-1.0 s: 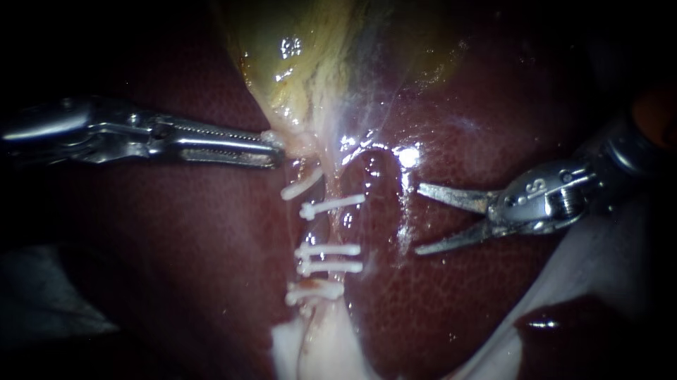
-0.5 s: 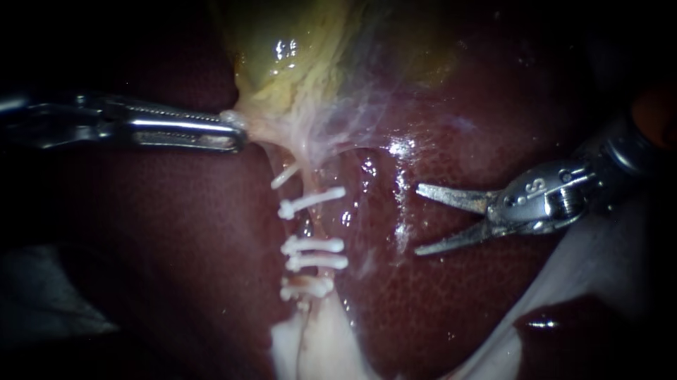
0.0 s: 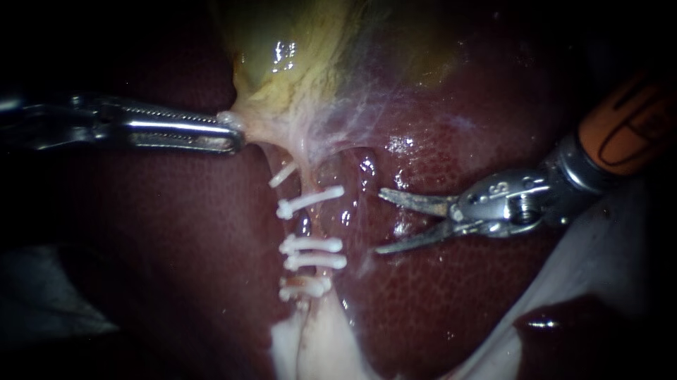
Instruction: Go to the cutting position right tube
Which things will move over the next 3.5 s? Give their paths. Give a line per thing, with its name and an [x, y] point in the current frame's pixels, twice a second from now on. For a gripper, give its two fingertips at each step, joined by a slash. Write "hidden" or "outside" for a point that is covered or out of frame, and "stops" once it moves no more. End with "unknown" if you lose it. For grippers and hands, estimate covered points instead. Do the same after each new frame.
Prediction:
tissue tube with white clips: [315, 227] [316, 227] [316, 227] [310, 228] [301, 227] stops
right gripper: [380, 192]/[376, 250] [353, 204]/[352, 251] [322, 209]/[311, 250] [295, 215]/[297, 257] [261, 210]/[267, 251] [240, 209]/[244, 249] [233, 213]/[235, 253] [233, 217]/[234, 258]

